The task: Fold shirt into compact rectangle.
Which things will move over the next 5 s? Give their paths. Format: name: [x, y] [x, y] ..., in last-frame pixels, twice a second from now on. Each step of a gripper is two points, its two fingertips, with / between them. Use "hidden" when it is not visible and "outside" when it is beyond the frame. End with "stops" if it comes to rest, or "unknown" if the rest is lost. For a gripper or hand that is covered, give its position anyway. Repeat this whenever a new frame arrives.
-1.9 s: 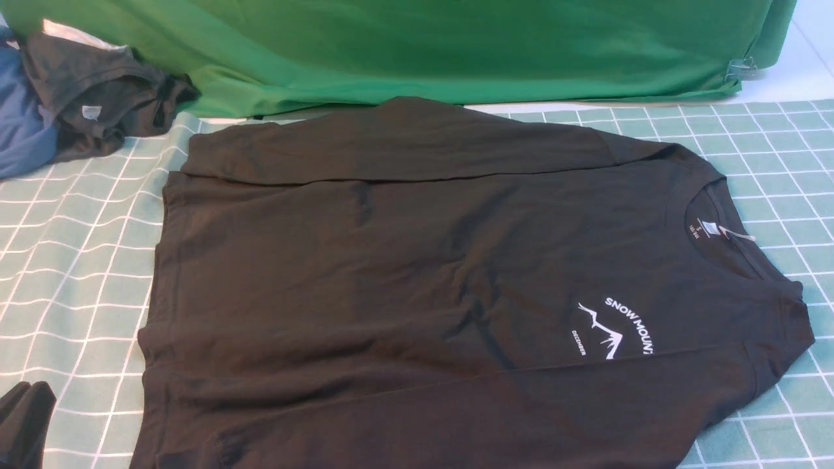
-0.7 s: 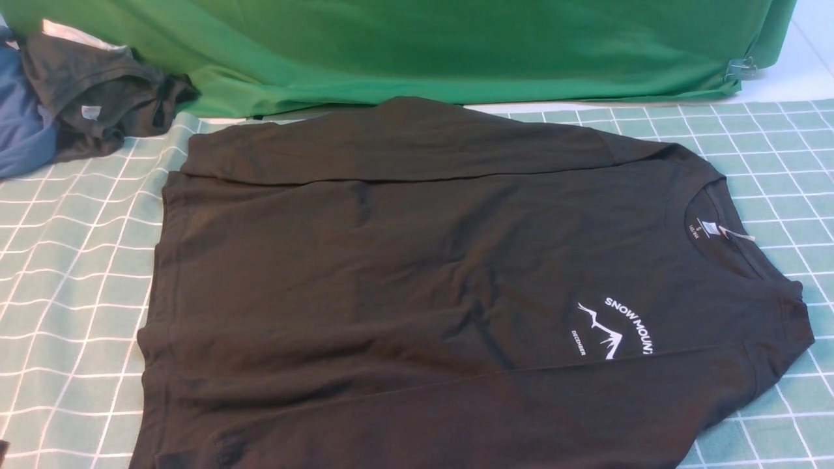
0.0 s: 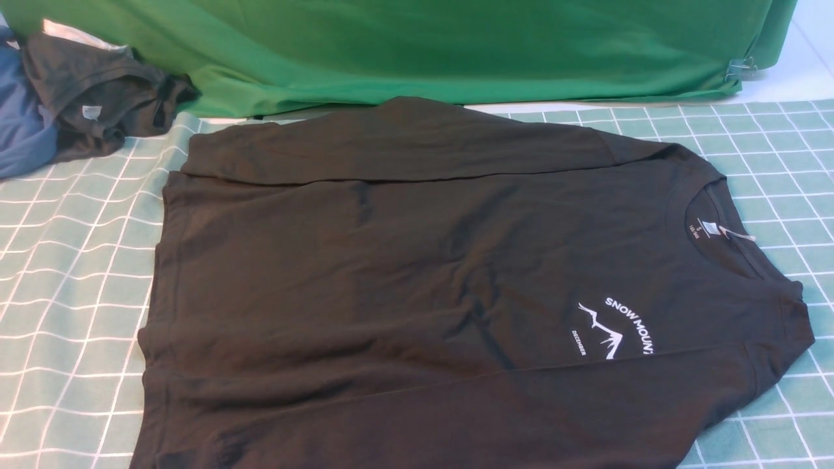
dark long-sleeve shirt: [446, 300] [446, 300] [446, 300] [446, 300] [446, 300] [446, 300] [446, 300] [435, 289] stops
robot's left gripper: outside [149, 397]/[149, 397] [172, 453]/[173, 453] [147, 445]/[159, 445] [147, 458]/[204, 463] outside [178, 438]/[178, 438] [145, 241]/[146, 241] [153, 212]/[154, 212] [155, 209]/[173, 211] [136, 154]/[178, 149]
robot's right gripper: outside outside [792, 244]/[794, 244] [777, 241]/[780, 241] [779, 236]/[782, 235] [779, 237]/[782, 236] [761, 281]/[767, 280] [772, 231]/[778, 231] [751, 239]/[757, 237] stops

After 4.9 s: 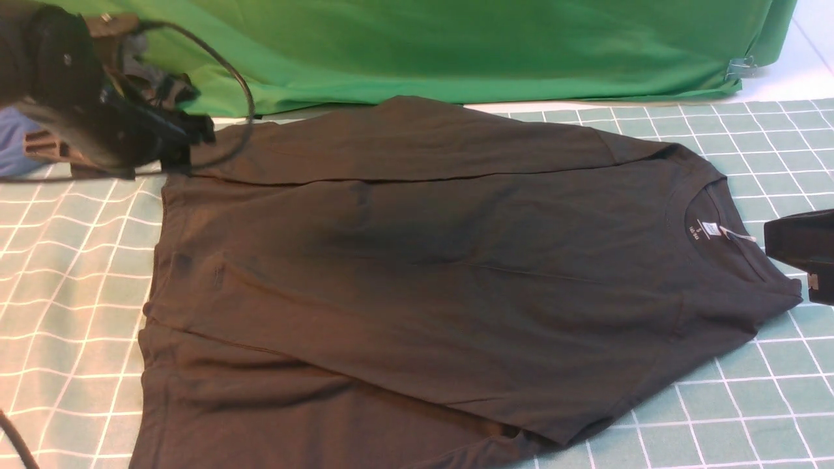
robot's left gripper: [137, 169]/[182, 165] [172, 130]/[204, 124] [182, 166]/[212, 160] [197, 154]/[199, 153] [196, 103]/[198, 102] [177, 220]/[179, 219] [189, 331]/[193, 330] [157, 333]/[206, 319] outside outside outside
robot's right gripper: [751, 236]/[758, 234] [750, 234]/[758, 232] [750, 232]/[759, 230] [750, 232]/[759, 229] [799, 197]/[803, 196] [791, 167]/[793, 167] [772, 153]/[776, 153] [755, 173]/[761, 172] [751, 163]/[758, 162] [747, 149]/[754, 148] [745, 144]/[754, 142]

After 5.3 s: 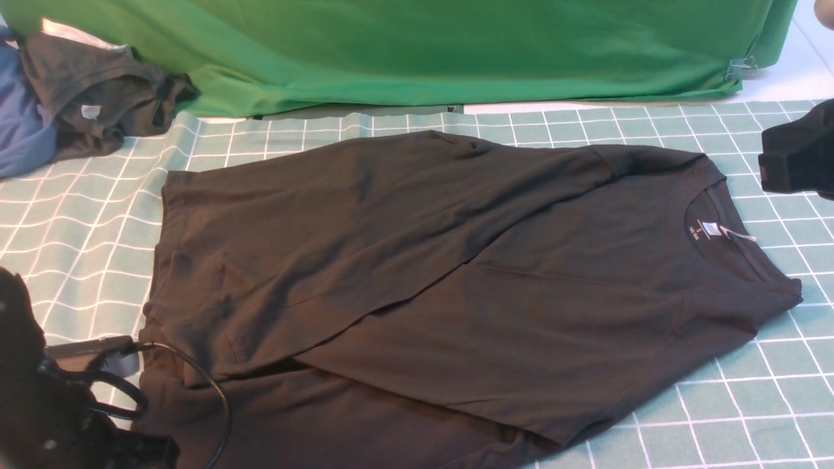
dark long-sleeve shirt: [433, 298] [421, 306] [421, 310] [432, 322] [443, 334] [451, 326] [456, 288] [456, 260] [451, 251] [459, 255] [459, 255]
robot's left gripper: outside outside outside outside outside outside [105, 225]/[105, 225] [161, 138]/[162, 138] [170, 137]/[171, 137] [146, 101]/[173, 97] [275, 162]/[275, 162]
robot's right gripper: [744, 144]/[754, 142] [775, 238]/[786, 234] [623, 448]/[649, 406] [560, 456]/[576, 400] [597, 442]/[598, 438] outside [634, 278]/[635, 275] [556, 195]/[557, 193] [525, 194]/[528, 191] [505, 143]/[533, 125] [416, 203]/[417, 203]

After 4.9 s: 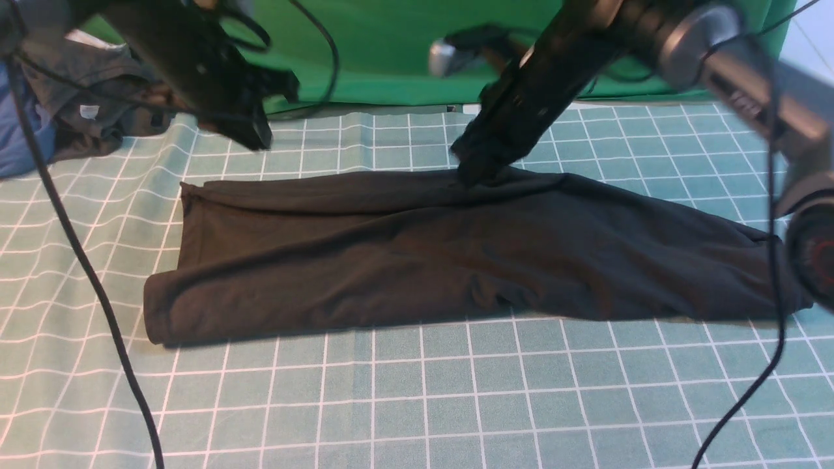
dark long-sleeve shirt: [459, 255] [459, 255] [459, 255] [459, 255] [459, 255] [459, 255] [463, 251] [464, 250] [464, 250] [464, 250] [495, 247]
robot's left gripper: [264, 143]/[265, 143] [289, 178]/[289, 178] [293, 200]/[294, 200] [282, 256]/[282, 256] [254, 322]/[255, 322] [255, 324]/[255, 324] [255, 324]/[256, 324] [254, 319]/[254, 319] [213, 254]/[214, 254] [171, 309]/[171, 309] [136, 307]/[137, 307]
robot's right gripper: [426, 181]/[428, 181] [415, 202]/[416, 201] [456, 133]/[458, 133] [639, 136]/[641, 136] [678, 226]/[709, 220] [670, 232]/[690, 228] [690, 194]/[693, 193] [703, 179]/[737, 171] [748, 218]/[803, 217] [711, 260]/[739, 261] [804, 227]/[809, 227]

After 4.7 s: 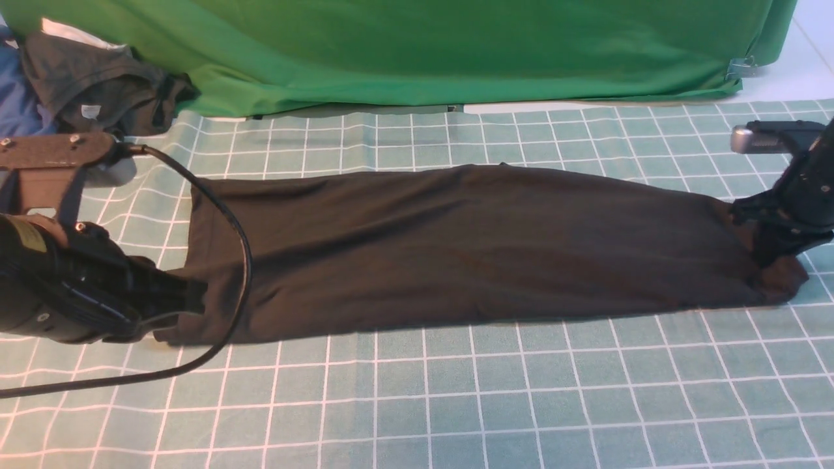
dark long-sleeve shirt: [464, 250] [516, 245] [537, 242] [537, 242] [537, 242] [534, 237] [528, 224] [532, 234] [532, 236] [532, 233] [495, 234]
robot's left gripper: [166, 309]/[166, 309] [116, 317]/[116, 317] [182, 220]/[183, 220] [256, 146]/[273, 145] [260, 186]/[304, 185] [276, 152]/[277, 152] [272, 119]/[277, 120] [229, 96]/[253, 100] [403, 220]/[403, 220] [377, 239]/[377, 239] [202, 39]/[203, 39]
robot's right gripper: [725, 257]/[730, 258] [825, 211]/[831, 211] [826, 175]/[832, 175] [826, 175]/[831, 175] [826, 173]/[831, 173] [825, 169]/[831, 169] [824, 170]/[831, 170] [825, 176]/[832, 176] [825, 176]/[832, 176] [822, 153]/[829, 153] [643, 123]/[650, 123]

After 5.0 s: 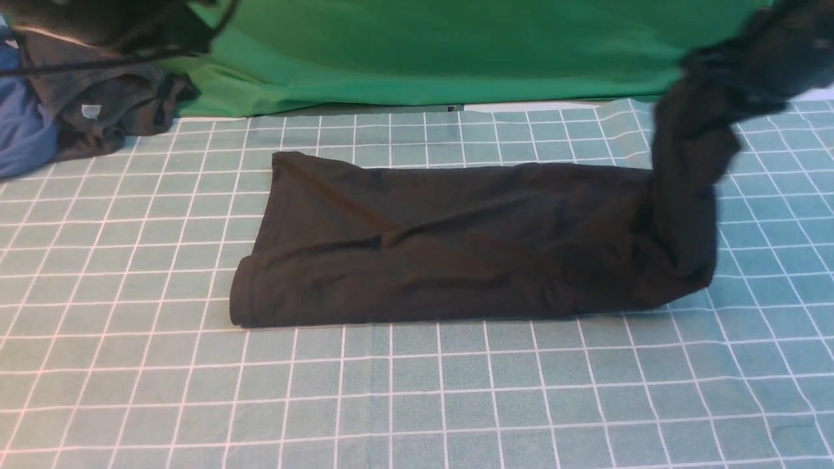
dark long-sleeve shirt: [495, 234] [436, 240] [398, 244] stops
robot's left gripper: [202, 39]/[203, 39] [140, 11]/[141, 11] [146, 155]/[147, 155] [141, 162]/[141, 162] [229, 176]/[229, 175] [283, 269]/[283, 269] [267, 286]/[268, 286] [193, 161]/[194, 161] outside outside outside
robot's right gripper: [643, 123]/[650, 123] [352, 145]/[357, 145] [233, 205]/[241, 206] [203, 232]/[240, 234] [442, 115]/[444, 114] [479, 235]/[481, 235] [491, 300]/[493, 299] [588, 103]/[590, 102] outside outside outside

